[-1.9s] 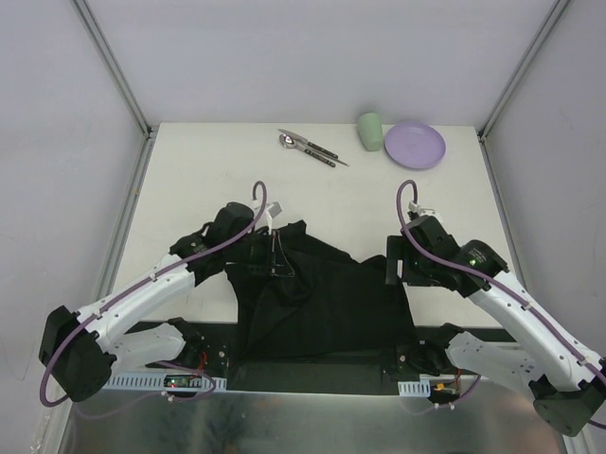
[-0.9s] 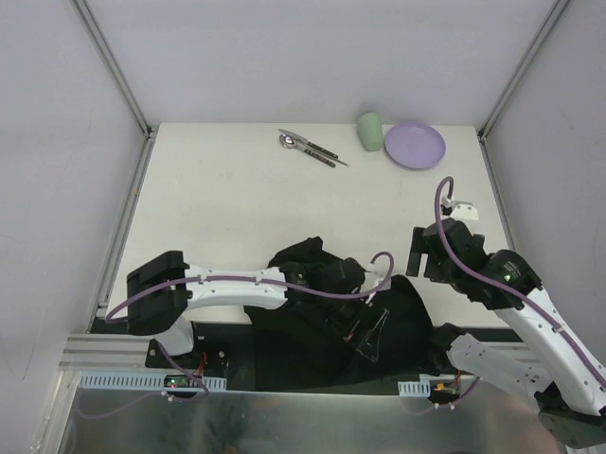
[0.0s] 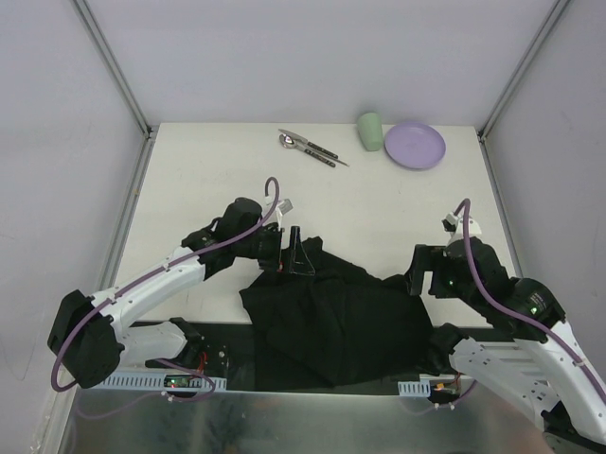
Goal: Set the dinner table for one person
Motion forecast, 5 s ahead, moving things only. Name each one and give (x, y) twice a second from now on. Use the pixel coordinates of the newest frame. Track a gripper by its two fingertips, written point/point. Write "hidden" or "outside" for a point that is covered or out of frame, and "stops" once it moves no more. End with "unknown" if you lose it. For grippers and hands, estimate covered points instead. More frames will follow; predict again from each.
black cloth placemat: (331, 320) (331, 320) (333, 320) (343, 318) (347, 313) (329, 268) (305, 244) (281, 227) stops
robot's left gripper: (294, 268)/(314, 271) (304, 302)/(324, 315) (295, 304)/(322, 319) (320, 311)/(322, 312) (323, 305)/(324, 305) (302, 265)/(303, 265) (276, 244)/(277, 244) (255, 225)/(272, 217) (260, 212)/(290, 201) (259, 267)/(292, 265) (233, 243)/(265, 235)
robot's right gripper: (407, 275)/(441, 275) (400, 279)/(435, 277) (398, 279)/(432, 278) (401, 281)/(435, 280) (401, 281)/(435, 280) (402, 281)/(435, 281) (402, 281)/(436, 282) (401, 287)/(435, 287) (391, 288)/(423, 289) (367, 289)/(397, 288) (298, 301)/(328, 298)

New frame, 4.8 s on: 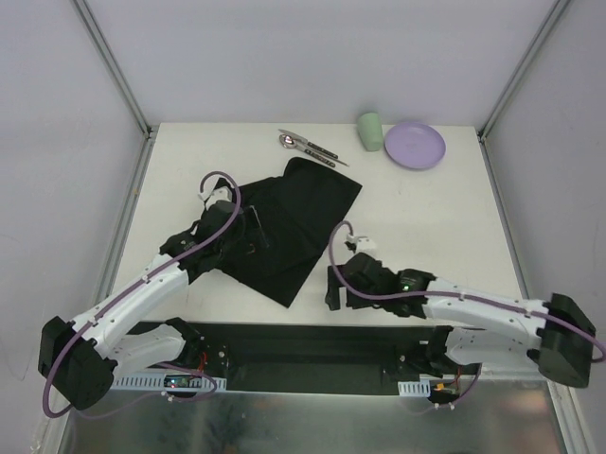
robot's left gripper: (234, 249)/(267, 239) (232, 243)/(265, 236) (231, 242)/(263, 235) (227, 245)/(260, 238) (226, 246)/(259, 240) (225, 247)/(257, 241) (223, 248)/(256, 241) (223, 256)/(255, 249) (227, 257)/(260, 256) (251, 261)/(284, 277) (251, 263)/(282, 285)
robot's right gripper: (327, 299)/(357, 295) (289, 299)/(319, 301) (275, 297)/(303, 302) (271, 295)/(294, 301) (278, 288)/(295, 295) (289, 293)/(289, 293) (312, 278)/(312, 278) (333, 229)/(333, 229) (336, 179)/(336, 179) (327, 168)/(327, 168) (332, 167)/(332, 167)

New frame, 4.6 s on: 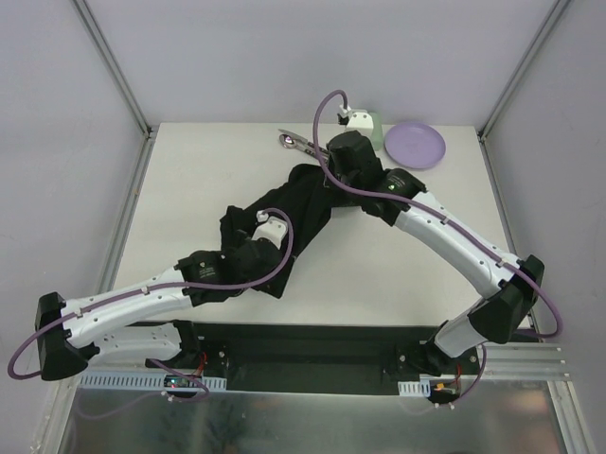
black cloth placemat: (283, 221) (284, 223) (285, 224) (287, 221) (293, 217) (304, 217) (306, 230) (308, 239) (311, 237) (312, 232) (309, 232)
robot's left gripper: (250, 261)/(283, 278) (253, 265)/(282, 288) (258, 271)/(284, 298) (267, 271)/(279, 284) (267, 269)/(268, 270) (244, 220)/(245, 221) (254, 239)/(255, 240) (268, 244)/(269, 245) (267, 237)/(268, 238) (267, 227)/(268, 227) (265, 226)/(266, 226)
robot's right gripper: (330, 167)/(330, 167) (332, 167)/(332, 167) (333, 167)/(333, 167) (343, 170)/(343, 170) (352, 178)/(352, 178) (381, 201)/(381, 201) (376, 245)/(377, 245) (370, 228)/(388, 232) (376, 254)/(400, 253) (340, 279)/(360, 266) (319, 282)/(336, 265)

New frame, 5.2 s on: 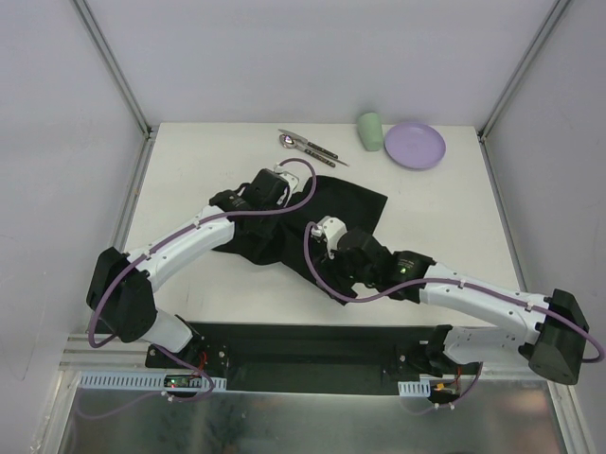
black cloth placemat: (309, 232) (308, 230) (307, 224) (312, 222) (324, 224) (331, 226) (339, 229) (344, 231) stops
robot's left gripper: (265, 226)/(265, 226) (261, 224)/(262, 225) (257, 222)/(264, 226) (247, 215)/(273, 230) (239, 211)/(270, 224) (236, 214)/(266, 214) (250, 236)/(277, 225) (262, 235)/(285, 218) (273, 233)/(291, 214) (286, 218)/(291, 214) (290, 220)/(290, 219)
robot's right gripper: (318, 282)/(335, 265) (323, 278)/(323, 277) (333, 264)/(333, 264) (364, 252)/(364, 252) (398, 240)/(398, 240) (409, 240)/(409, 240) (417, 241)/(417, 241) (423, 244)/(423, 244) (423, 247)/(423, 247) stops

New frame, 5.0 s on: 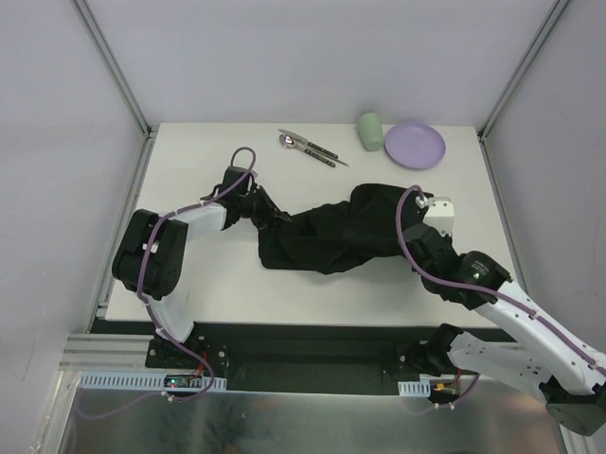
black cloth placemat: (347, 234) (340, 228) (326, 228) (313, 231) (301, 234) (291, 236) (301, 212) (308, 165) (309, 183) (309, 262) (310, 262)
robot's left gripper: (290, 220)/(290, 219) (265, 192)/(266, 192) (238, 185)/(239, 185) (211, 176)/(212, 176) (183, 169)/(183, 169) (182, 177)/(183, 177) (210, 149)/(211, 149) (209, 85)/(210, 85) (201, 159)/(202, 159) (220, 241)/(220, 241) (216, 233)/(217, 232)
robot's right gripper: (426, 250)/(426, 250) (430, 245)/(430, 245) (439, 206)/(439, 206) (446, 200)/(446, 200) (453, 184)/(453, 184) (446, 187)/(446, 187) (407, 163)/(407, 163) (429, 105)/(429, 105) (429, 163)/(429, 163) (407, 253)/(407, 253) (414, 259)/(414, 259)

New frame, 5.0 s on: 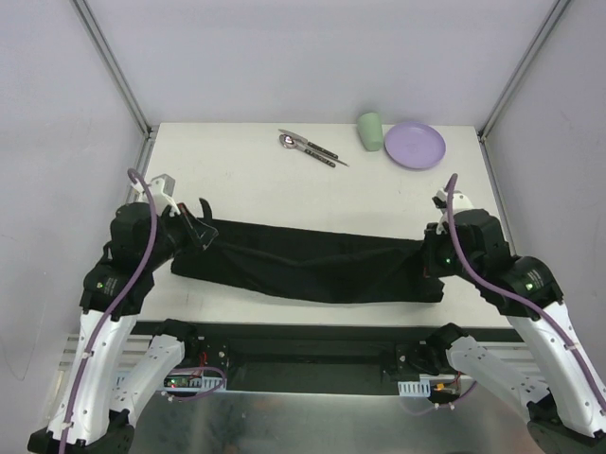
black cloth placemat: (311, 262) (303, 258) (291, 268) (290, 259) (292, 245) (296, 242) (297, 240) (297, 239) (297, 239) (297, 239) (294, 234)
robot's left gripper: (215, 229)/(215, 229) (181, 212)/(182, 212) (144, 244)/(145, 244) (232, 166)/(233, 166) (237, 161)/(238, 161) (234, 165)/(235, 165) (212, 158)/(242, 156) (191, 153)/(226, 149) (241, 200)/(241, 199) (251, 207)/(252, 207) (248, 214)/(249, 214)
robot's right gripper: (416, 256)/(416, 256) (447, 224)/(447, 224) (465, 226)/(465, 226) (382, 196)/(382, 196) (380, 185)/(380, 185) (398, 183)/(398, 183) (392, 179)/(419, 178) (386, 185)/(417, 186) (376, 243)/(376, 243) (364, 258)/(364, 258) (359, 251)/(359, 251)

